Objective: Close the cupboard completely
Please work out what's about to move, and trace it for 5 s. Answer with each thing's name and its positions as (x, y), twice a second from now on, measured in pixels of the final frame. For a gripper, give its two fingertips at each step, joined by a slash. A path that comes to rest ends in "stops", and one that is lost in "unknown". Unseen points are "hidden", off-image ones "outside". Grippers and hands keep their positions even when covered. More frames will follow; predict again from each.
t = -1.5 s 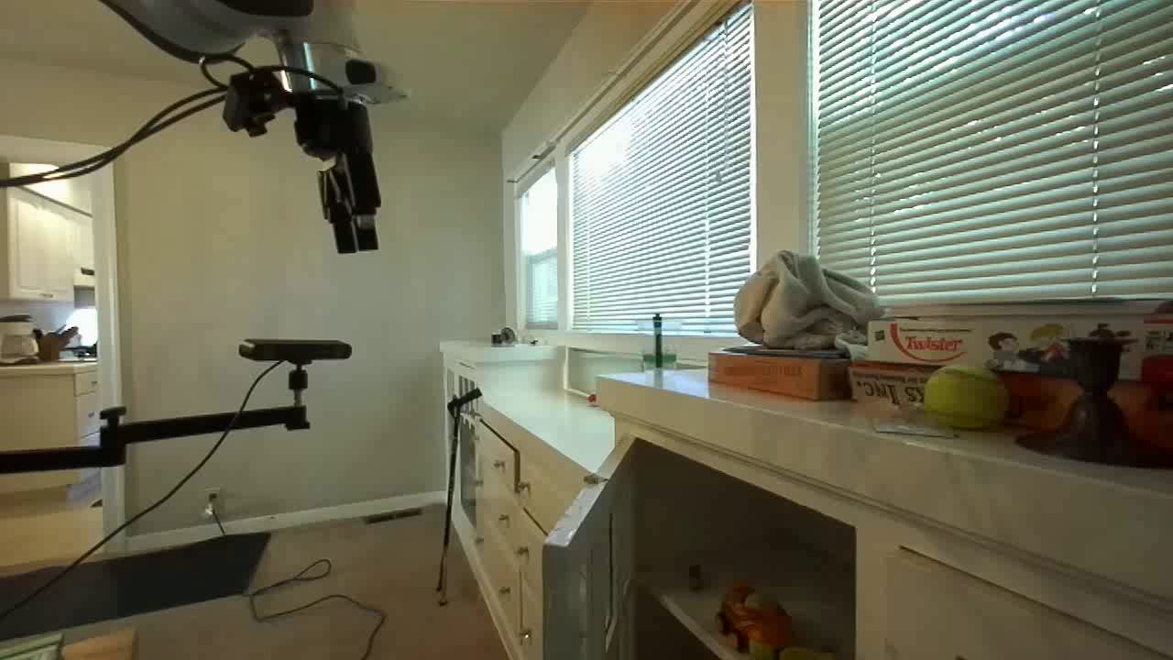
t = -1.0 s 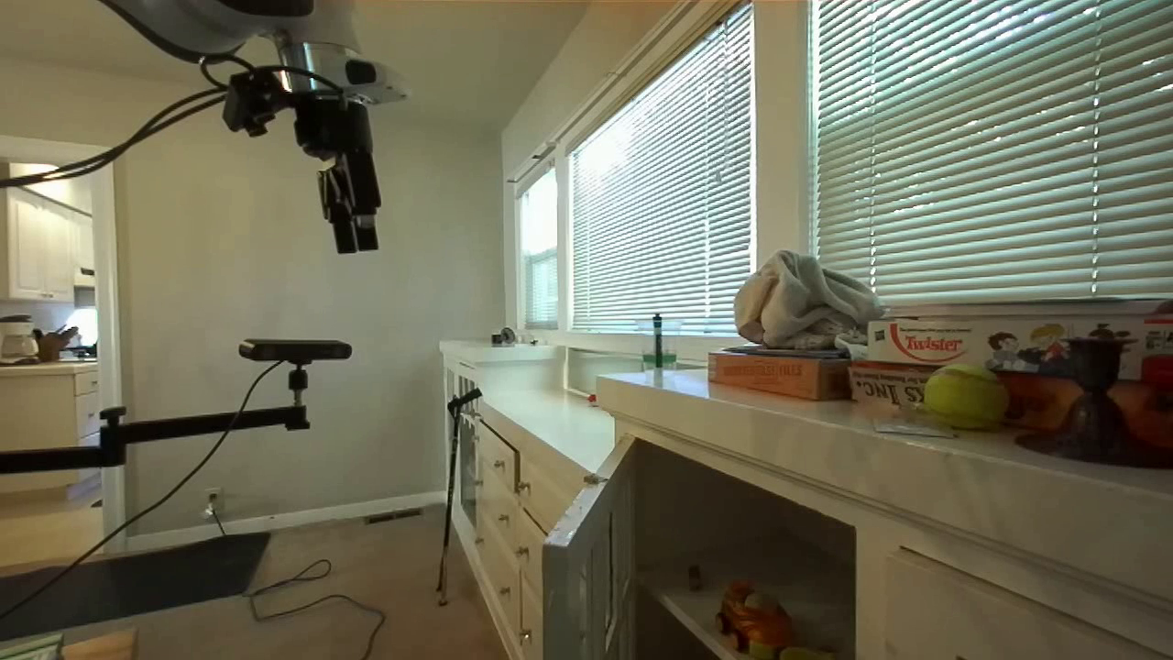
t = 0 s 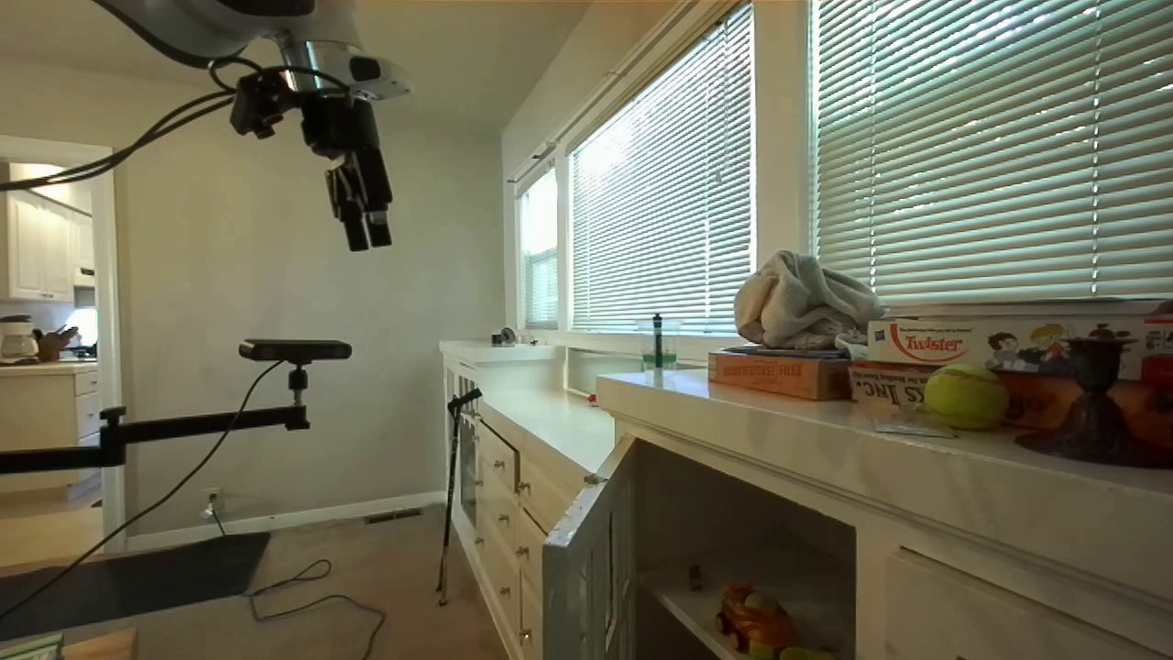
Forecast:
gripper: (384, 245)/(364, 250) (443, 257)/(419, 266) (470, 297)/(447, 307) (469, 340)/(451, 346) (453, 390)/(445, 388) (460, 393)/(452, 390) (551, 433)/(511, 420) (582, 457)/(512, 445) (574, 466)/(494, 454) (605, 472)/(524, 464) (622, 495)/(547, 488)

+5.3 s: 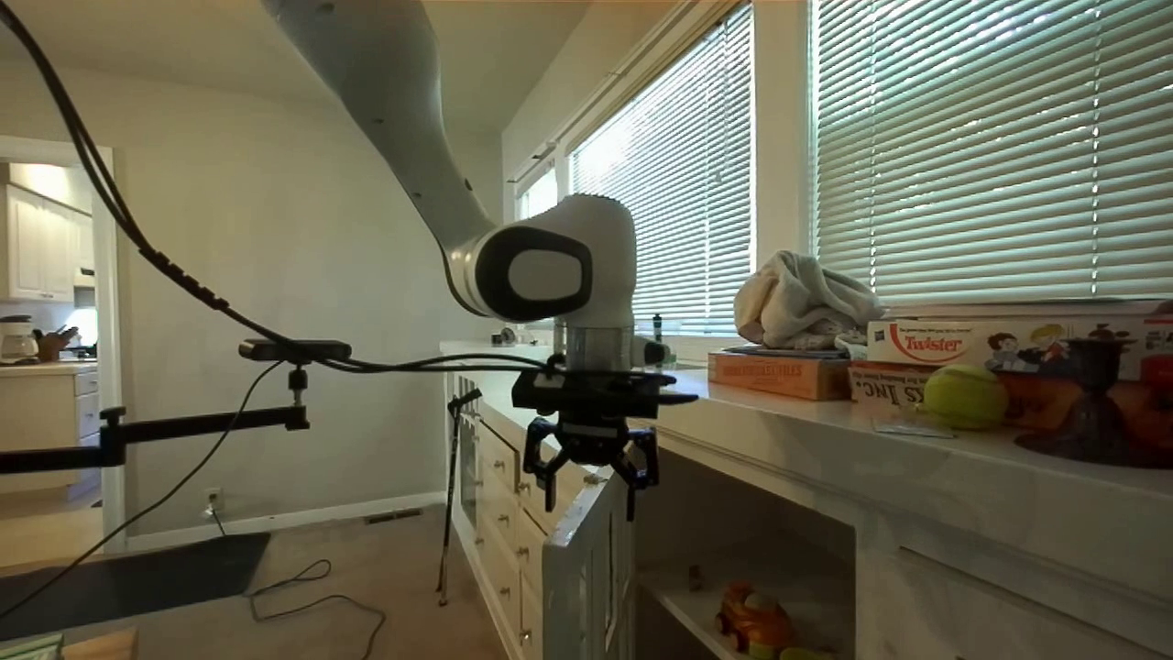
white glass-paned cupboard door: (590, 576) (590, 576) (590, 576) (590, 576) (594, 576) (632, 577) (657, 577) (669, 576) (685, 575) (712, 572) (728, 570)
gripper: (628, 517)/(554, 509) (620, 544)/(548, 532) (602, 552)/(563, 544) (585, 544)/(560, 540) (594, 544)/(569, 540) (646, 528)/(618, 523) (680, 505)/(679, 505) (664, 513)/(664, 513) (665, 563)/(665, 563) (702, 575)/(702, 575) (750, 547)/(749, 547)

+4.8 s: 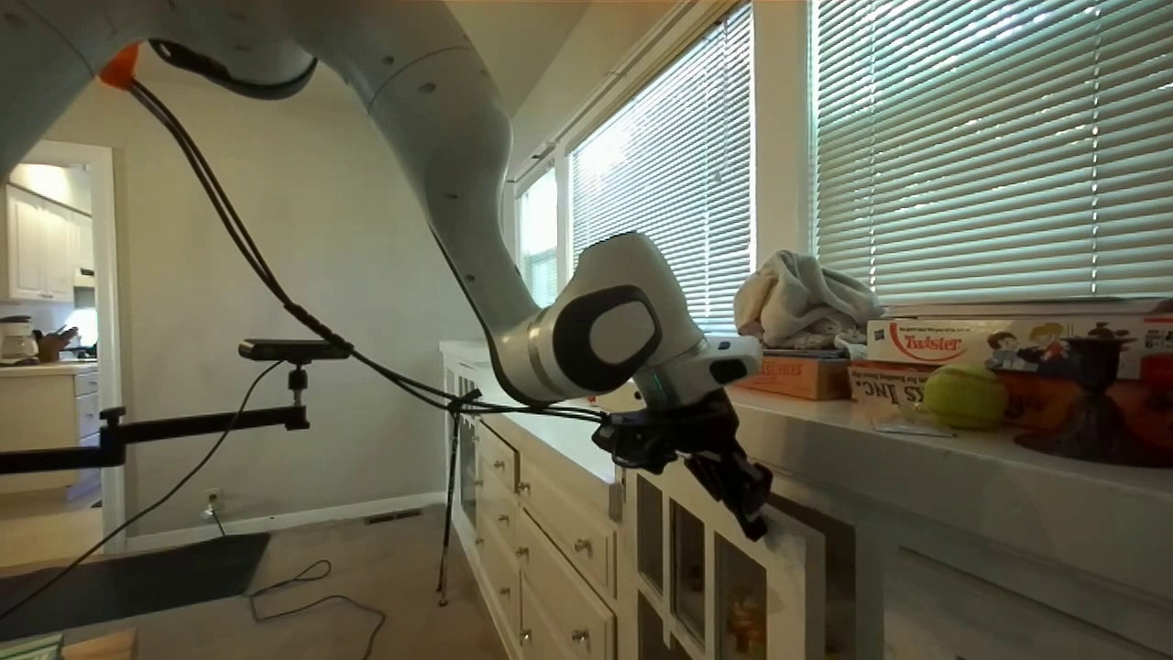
gripper: (752, 536)/(752, 536) (712, 542)/(711, 542) (634, 458)/(634, 458) (625, 532)/(625, 532) (672, 581)/(672, 581) (726, 556)/(726, 556) (741, 576)/(740, 576) (774, 590)/(773, 590) (814, 600)/(814, 600) (838, 594)/(837, 593) (837, 594)/(836, 593)

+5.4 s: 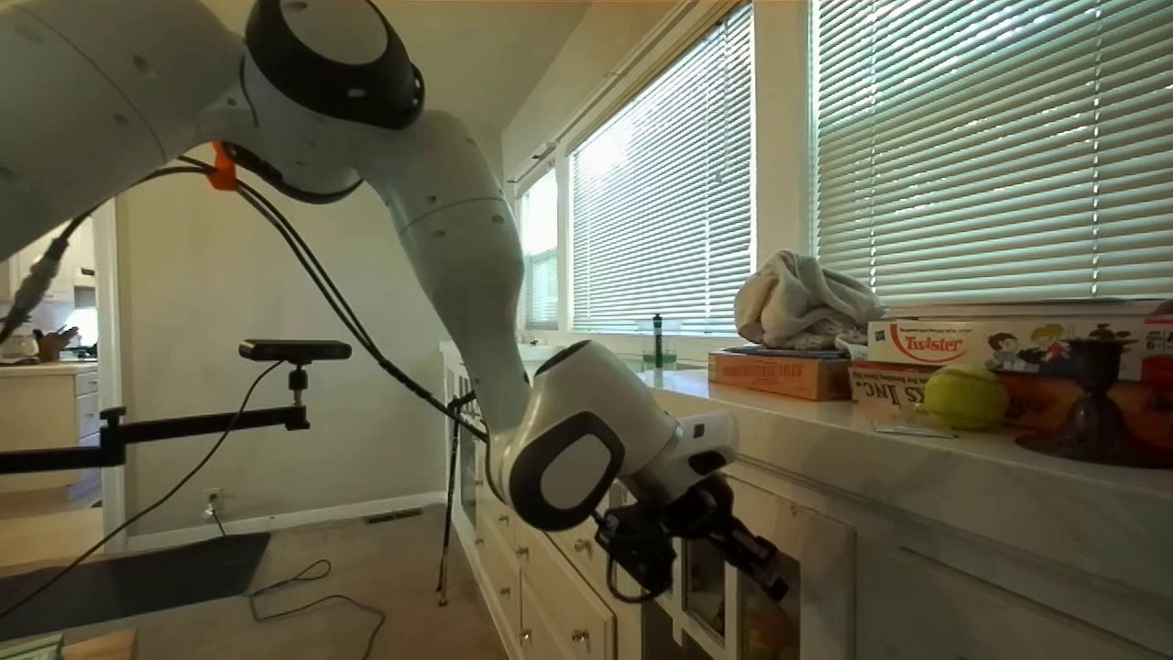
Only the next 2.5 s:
gripper: (777, 590)/(777, 589) (657, 568)/(657, 568) (621, 504)/(621, 503) (628, 411)/(627, 411) (614, 330)/(613, 330) (605, 273)/(603, 273)

